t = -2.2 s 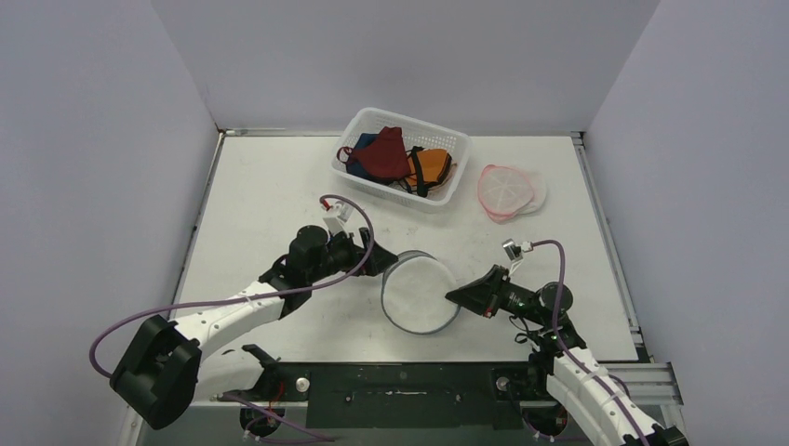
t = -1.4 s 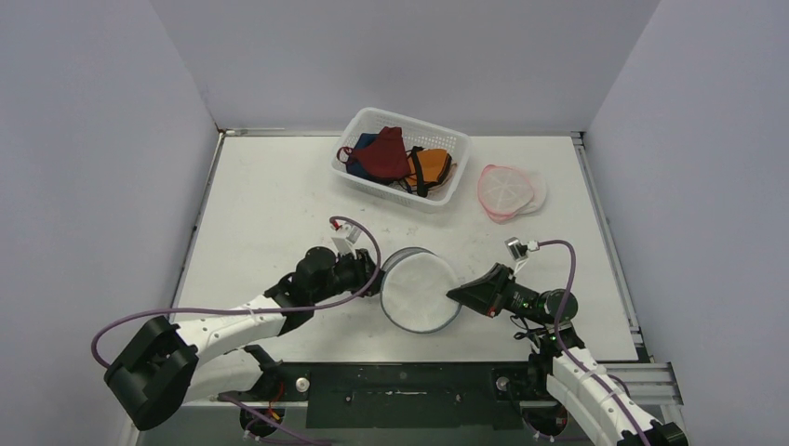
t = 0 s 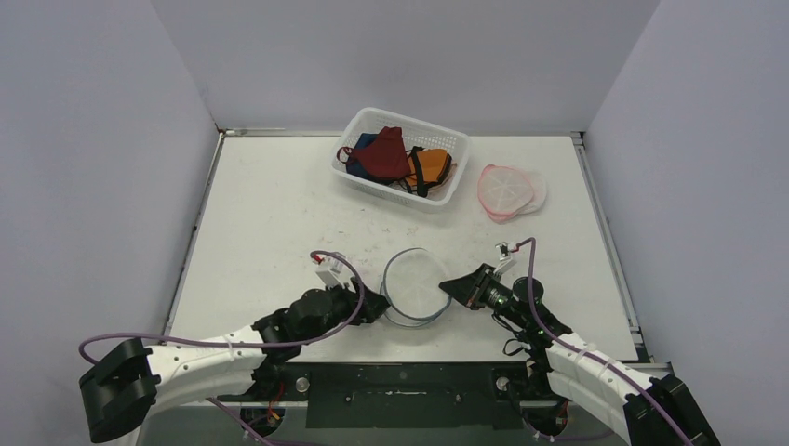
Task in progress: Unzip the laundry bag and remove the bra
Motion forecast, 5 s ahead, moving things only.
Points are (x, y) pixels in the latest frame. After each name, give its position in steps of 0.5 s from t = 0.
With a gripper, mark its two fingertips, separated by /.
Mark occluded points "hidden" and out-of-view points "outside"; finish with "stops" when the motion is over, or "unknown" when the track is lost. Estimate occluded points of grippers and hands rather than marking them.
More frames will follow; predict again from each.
white mesh laundry bag with gray trim: (417, 293) (415, 294) (411, 297) (406, 299) (402, 301) (401, 301) (399, 302) (399, 301) (402, 302) stops
robot's left gripper: (376, 299)/(391, 299) (362, 300)/(385, 298) (365, 301)/(387, 297) (375, 297)/(383, 296) (375, 297)/(378, 297) (374, 297)/(377, 297) (370, 303)/(372, 302) (369, 301)/(377, 299) (361, 297)/(376, 295) (387, 299)/(393, 299) (384, 297)/(390, 297)
robot's right gripper: (440, 284)/(442, 284) (439, 286)/(441, 286) (436, 290)/(437, 290) (430, 294)/(432, 294) (418, 298)/(432, 296) (419, 299)/(439, 298) (413, 299)/(430, 299) (416, 297)/(419, 297) (420, 302)/(423, 302) (423, 307)/(426, 307) (421, 306)/(444, 306)

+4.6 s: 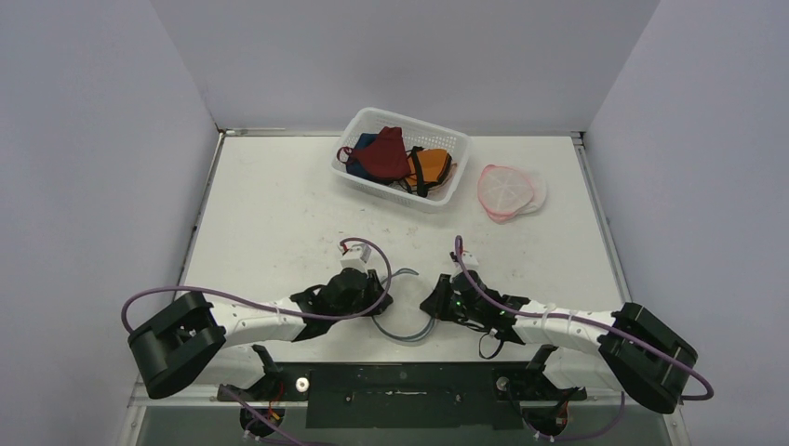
white mesh laundry bag with gray trim: (403, 306) (404, 306) (406, 306) (408, 306) (410, 305) (412, 304) (413, 302) (412, 300) (411, 299) (418, 295) (428, 289)
robot's left gripper: (384, 298)/(391, 298) (384, 297)/(390, 297) (384, 297)/(391, 297) (389, 296)/(395, 295) (391, 297)/(397, 296) (390, 298)/(399, 297) (391, 296)/(402, 295) (385, 294)/(401, 293) (373, 285)/(390, 283) (356, 298)/(373, 294) (353, 298)/(370, 295)
robot's right gripper: (422, 307)/(426, 307) (418, 295)/(445, 293) (411, 298)/(413, 297) (423, 310)/(425, 310) (424, 308)/(426, 308) (423, 301)/(433, 300) (427, 302)/(441, 301) (424, 292)/(446, 290) (426, 299)/(456, 300) (423, 305)/(443, 308) (448, 292)/(456, 296)

